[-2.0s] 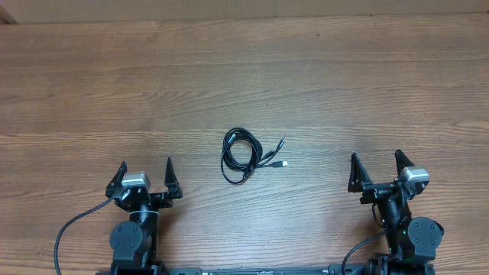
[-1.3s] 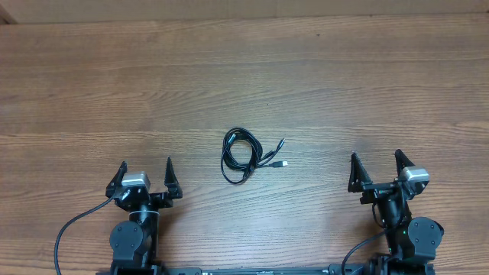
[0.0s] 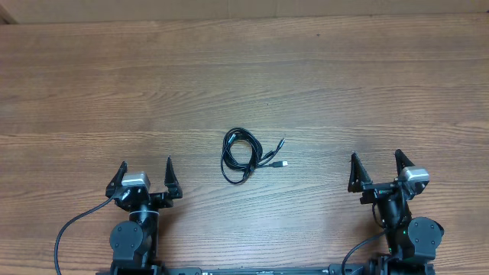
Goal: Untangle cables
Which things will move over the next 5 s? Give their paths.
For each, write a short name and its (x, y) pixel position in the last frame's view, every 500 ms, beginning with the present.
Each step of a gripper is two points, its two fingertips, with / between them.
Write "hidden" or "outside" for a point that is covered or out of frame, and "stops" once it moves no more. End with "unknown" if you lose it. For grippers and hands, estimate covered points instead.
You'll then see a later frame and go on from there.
black cable bundle: (246, 155) (246, 155) (246, 155) (246, 155) (246, 155) (246, 155) (246, 155) (246, 155) (246, 155) (245, 158) (253, 145)
robot's left gripper: (127, 163)/(168, 159) (127, 163)/(168, 159) (133, 170)/(175, 170) (145, 151)/(186, 157) (177, 136)/(215, 145) (201, 140)/(235, 146) (203, 151)/(232, 155) (206, 149)/(233, 151) (214, 154)/(231, 154) (223, 153)/(224, 153) (237, 120)/(237, 120)

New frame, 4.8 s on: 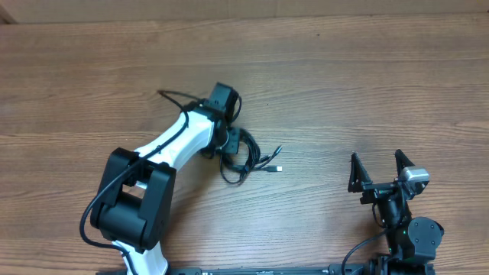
black cable bundle: (244, 157) (267, 127) (273, 116) (276, 121) (299, 138) (312, 141) (317, 142) (326, 149) (329, 149) (322, 140) (315, 131)
robot's left gripper: (225, 148)/(225, 148) (255, 93)/(255, 93) (268, 96)/(268, 96) (274, 96)/(274, 96) (302, 110)/(302, 110) (313, 114)/(313, 115) (316, 115)/(316, 115) (324, 123)/(324, 123) (331, 129)/(331, 129) (330, 132)/(330, 132) (314, 115)/(314, 115)
robot's right gripper: (355, 155)/(395, 151) (356, 154)/(395, 151) (351, 158)/(391, 147) (356, 148)/(395, 137) (344, 138)/(360, 131) (337, 134)/(346, 133) (339, 131)/(351, 129) (342, 124)/(352, 127) (349, 118)/(359, 120) (363, 110)/(386, 118) (363, 116)/(394, 133)

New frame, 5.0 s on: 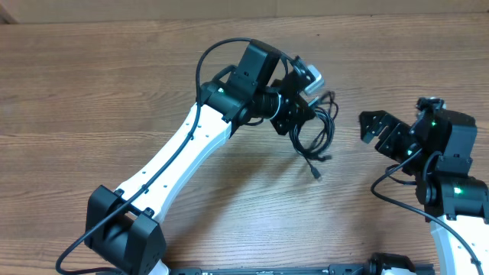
black cable bundle: (315, 131) (318, 103) (335, 112) (337, 113) (344, 135) (342, 135) (339, 135) (340, 134) (340, 132) (334, 133) (310, 128)
robot's left gripper: (314, 115)/(314, 115) (309, 86)/(309, 86) (326, 95)/(326, 95) (329, 97)/(329, 97) (314, 104)/(337, 120) (301, 126)/(315, 152) (322, 117)/(322, 159) (325, 128)/(324, 152) (333, 146)/(332, 153) (332, 150)/(332, 150) (317, 125)/(317, 125)
robot's right gripper: (363, 116)/(394, 133) (338, 125)/(357, 138) (342, 122)/(355, 132) (353, 122)/(353, 122) (356, 122)/(356, 122) (356, 122)/(356, 122) (348, 122)/(348, 122) (354, 120)/(354, 120) (352, 119)/(352, 119) (352, 120)/(352, 120) (350, 116)/(360, 134)

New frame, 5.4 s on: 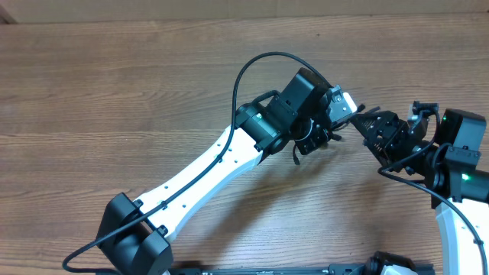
black cable bundle: (318, 128) (324, 133) (337, 132) (341, 125) (339, 123) (344, 133) (337, 136) (322, 143) (319, 145) stops
robot's left gripper: (326, 125)/(326, 125) (337, 131)/(337, 131) (354, 121)/(354, 121) (323, 90)/(323, 90) (281, 87)/(303, 103) (297, 111)/(313, 154) (326, 132)/(320, 180) (319, 132)/(313, 171) (324, 147)/(320, 174) (324, 154)/(323, 164) (324, 152)/(323, 163)
robot's right gripper: (352, 120)/(364, 138) (347, 123)/(362, 143) (347, 130)/(363, 150) (355, 136)/(355, 137) (359, 137)/(359, 137) (352, 132)/(352, 132) (342, 133)/(342, 133) (332, 135)/(332, 135) (330, 134)/(330, 134) stops

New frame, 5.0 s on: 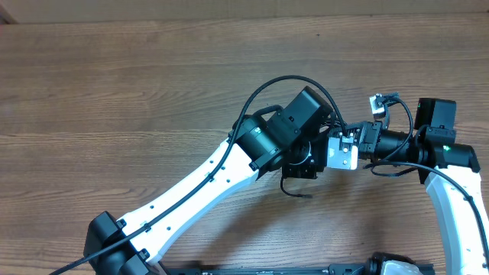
black cable bundle: (316, 145) (315, 147) (313, 150) (302, 140) (301, 155) (310, 179) (319, 171) (309, 160) (302, 154) (298, 152) (302, 150)
robot's left gripper: (324, 152)/(323, 163) (323, 159)/(323, 159) (323, 158)/(323, 159) (313, 138)/(313, 139) (318, 147)/(318, 147) (338, 190)/(338, 190) (333, 165)/(333, 165) (320, 151)/(320, 151) (312, 151)/(312, 151) (310, 143)/(310, 143) (324, 149)/(324, 149)
robot's right gripper: (328, 134)/(328, 134) (327, 134)/(327, 134) (325, 130)/(332, 138) (324, 133)/(334, 143) (328, 130)/(342, 140) (336, 131)/(355, 142) (334, 133)/(352, 144) (329, 130)/(339, 137) (328, 129)/(339, 138) (326, 129)/(337, 133) (332, 131)/(338, 132)

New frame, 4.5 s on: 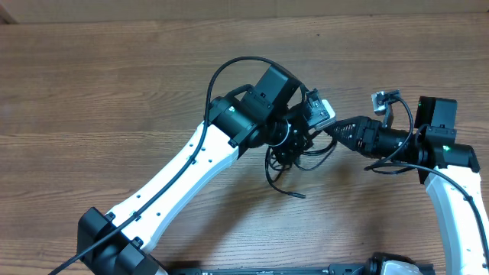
black cable bundle: (298, 152) (302, 150) (306, 148) (311, 149) (316, 150) (316, 139) (311, 136) (310, 139) (313, 138) (315, 136) (314, 133)
robot's left gripper: (310, 143)/(310, 143) (324, 149)/(324, 149) (322, 137)/(322, 137) (323, 133)/(323, 134) (329, 139)/(329, 139) (316, 116)/(316, 116) (308, 110)/(308, 110) (309, 128)/(309, 128) (306, 151)/(306, 151) (313, 170)/(313, 170) (320, 165)/(320, 165)
robot's right gripper: (326, 129)/(337, 133) (332, 131)/(338, 132) (332, 136)/(337, 137) (328, 137)/(335, 139) (338, 138)/(338, 138) (341, 144)/(341, 144) (334, 148)/(334, 148) (330, 131)/(330, 131) (333, 105)/(333, 105) (335, 98)/(335, 98) (342, 116)/(342, 116)

